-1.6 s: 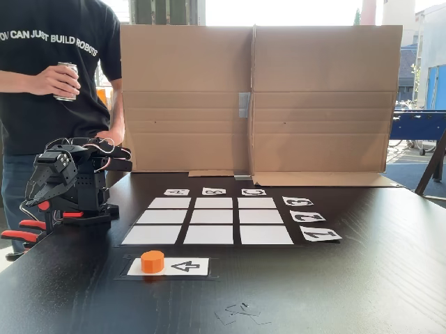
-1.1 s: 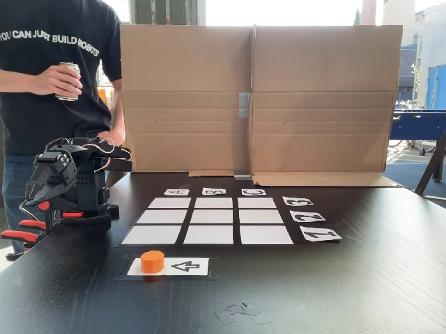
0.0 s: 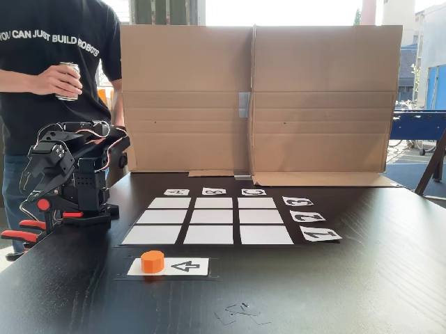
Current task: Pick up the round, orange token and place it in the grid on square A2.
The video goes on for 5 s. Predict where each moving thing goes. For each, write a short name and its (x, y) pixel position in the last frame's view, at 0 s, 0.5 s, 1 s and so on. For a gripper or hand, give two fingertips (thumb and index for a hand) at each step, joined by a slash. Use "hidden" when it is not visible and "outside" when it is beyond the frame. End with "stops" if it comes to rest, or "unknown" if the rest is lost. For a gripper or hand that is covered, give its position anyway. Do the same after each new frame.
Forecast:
round orange token: (153, 262) (153, 262) (153, 262) (153, 262) (153, 262) (153, 262) (153, 262) (150, 261) (146, 260) (144, 259) (142, 222)
silver drink can: (68, 81) (67, 81) (67, 81) (66, 82) (66, 82) (66, 82) (64, 82) (67, 81) (70, 80) (75, 79) (82, 82)
hand on the left: (72, 69)/(79, 77) (71, 69)/(79, 77) (71, 69)/(79, 77) (70, 69)/(79, 77) (70, 69)/(78, 78) (69, 70)/(77, 78) (68, 69)/(77, 77) (71, 68)/(80, 77) (75, 68)/(84, 76) (79, 68)/(88, 76) (87, 70)/(95, 78)
gripper: (24, 201)/(20, 196) (27, 182)/(13, 171) (37, 182)/(30, 171) (62, 186)/(61, 175) (89, 199)/(96, 194) (103, 208)/(115, 204) (123, 234)/(140, 240) (133, 251)/(154, 263) (137, 258)/(158, 272) (136, 262)/(143, 266) (120, 242)/(126, 243)

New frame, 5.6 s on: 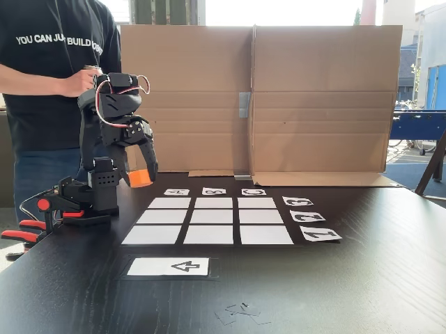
round orange token: (140, 178) (148, 178) (156, 186) (151, 197) (152, 204) (154, 212) stops
silver drink can: (91, 84) (81, 83) (69, 81) (70, 81) stops
hand on the left: (95, 72)/(104, 80) (85, 71)/(94, 79) (75, 70)/(83, 78) (75, 70)/(84, 77) (77, 70)/(86, 78) (75, 69)/(85, 76) stops
hand on the right: outside outside (93, 129)/(99, 143) (93, 128)/(100, 143) (95, 128)/(102, 142) (97, 128)/(104, 142) (99, 128)/(105, 142) (100, 129)/(108, 142) stops
gripper: (132, 189)/(144, 186) (139, 177)/(150, 174) (148, 193)/(157, 191) (143, 204)/(150, 201) (145, 210)/(152, 208) (146, 219)/(152, 216) (146, 220)/(155, 216) (155, 219)/(167, 215) (183, 205)/(195, 198) (178, 162)/(193, 150) (69, 112)/(75, 89)

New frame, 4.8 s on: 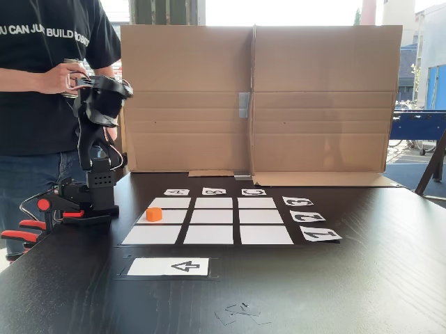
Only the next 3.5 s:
hand on the right: (102, 131)/(110, 144) (97, 131)/(108, 144) (94, 132)/(105, 145) stops
gripper: (121, 131)/(132, 112) (13, 101)/(13, 98) (24, 156)/(24, 155) (23, 191)/(23, 190) (23, 199)/(23, 198) stops

